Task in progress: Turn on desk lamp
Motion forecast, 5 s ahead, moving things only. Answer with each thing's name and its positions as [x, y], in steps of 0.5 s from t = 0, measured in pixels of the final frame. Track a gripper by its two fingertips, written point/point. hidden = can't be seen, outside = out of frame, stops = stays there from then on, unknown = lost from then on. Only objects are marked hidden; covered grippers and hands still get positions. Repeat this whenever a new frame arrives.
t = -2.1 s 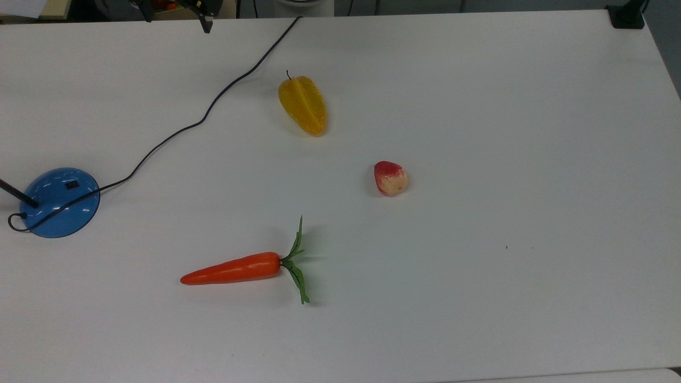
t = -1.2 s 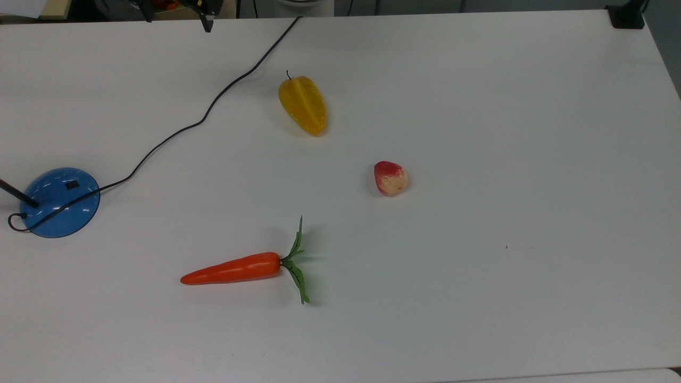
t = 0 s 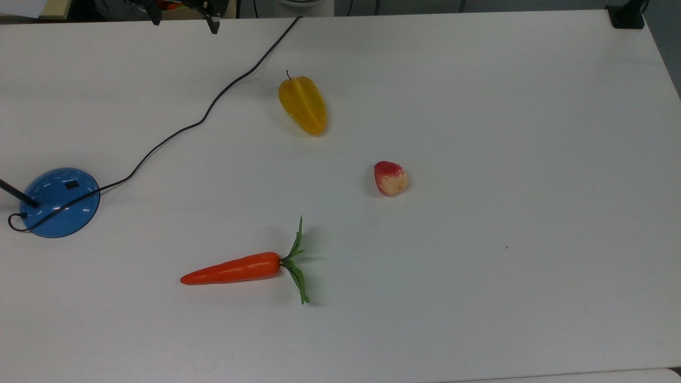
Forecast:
gripper: [160, 21]/[214, 28] [160, 39]/[213, 47] [160, 47]/[212, 54] [158, 64]/[201, 71] [168, 111]/[168, 111] [130, 107]/[131, 107] [75, 118]/[75, 118] [72, 163]/[72, 163] [65, 171]/[66, 171] [60, 185]/[60, 186] [57, 188]/[57, 189]

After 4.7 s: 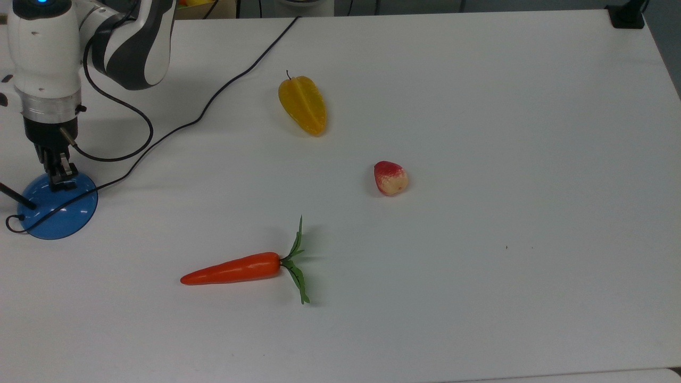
gripper: [57, 188]/[57, 189] [54, 189]/[54, 189] [56, 186]/[56, 187] [58, 185]/[59, 186] [62, 186]/[62, 187] [68, 189]/[68, 190] [64, 188]/[64, 188] [62, 188]/[62, 188] [79, 163]/[79, 164] [160, 115]/[161, 115] [190, 97]/[204, 102]

